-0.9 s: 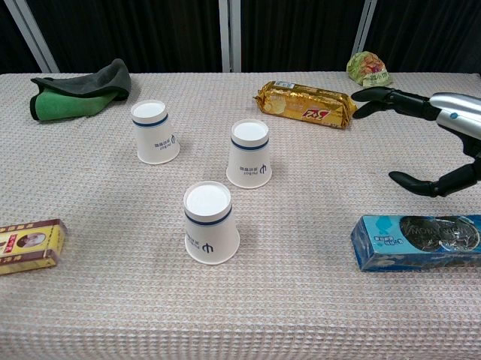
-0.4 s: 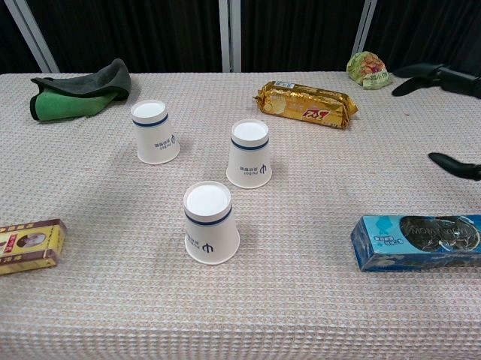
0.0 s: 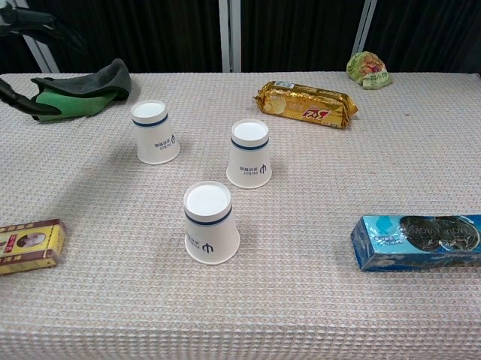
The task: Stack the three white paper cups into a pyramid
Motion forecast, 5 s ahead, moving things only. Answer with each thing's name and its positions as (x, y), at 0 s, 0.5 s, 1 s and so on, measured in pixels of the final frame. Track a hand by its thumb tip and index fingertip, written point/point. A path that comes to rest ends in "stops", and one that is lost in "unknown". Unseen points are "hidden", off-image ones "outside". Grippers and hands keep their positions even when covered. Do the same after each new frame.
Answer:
white paper cup with blue stripe: (155, 133) (155, 133) (155, 132) (161, 132) (193, 149) (211, 148) stops
white paper cup with blue stripe: (249, 154) (249, 154) (249, 154) (249, 154) (249, 154) (260, 151) stops
left robot hand: (59, 112)/(84, 51) (118, 119)/(142, 72) (141, 128)/(160, 93) (152, 134)/(167, 100) (184, 152)/(201, 115) (204, 151)/(219, 115) (205, 154)/(219, 119) (201, 156)/(220, 118) (188, 147)/(213, 101) (126, 129)/(153, 74) (42, 128)/(70, 68)

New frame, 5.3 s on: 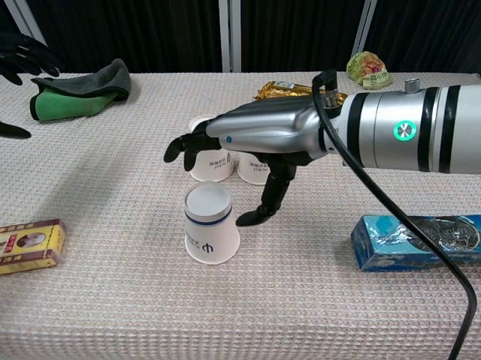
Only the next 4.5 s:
white paper cup with blue stripe: (210, 223) (210, 223) (216, 153) (254, 88) (231, 100) stops
left robot hand: (29, 136)/(58, 74) (24, 135)/(56, 65) (16, 131)/(46, 59) (17, 139)/(48, 70) (13, 142)/(42, 72) (14, 142)/(44, 73) (15, 144)/(45, 75) (17, 143)/(46, 74) outside outside
right robot hand: (238, 223)/(188, 169) (220, 226)/(176, 200) (228, 156)/(187, 130) (264, 87)/(228, 64) (234, 97)/(206, 79) (239, 95)/(211, 77) (240, 97)/(211, 79) (252, 86)/(215, 45) (269, 70)/(233, 8) outside

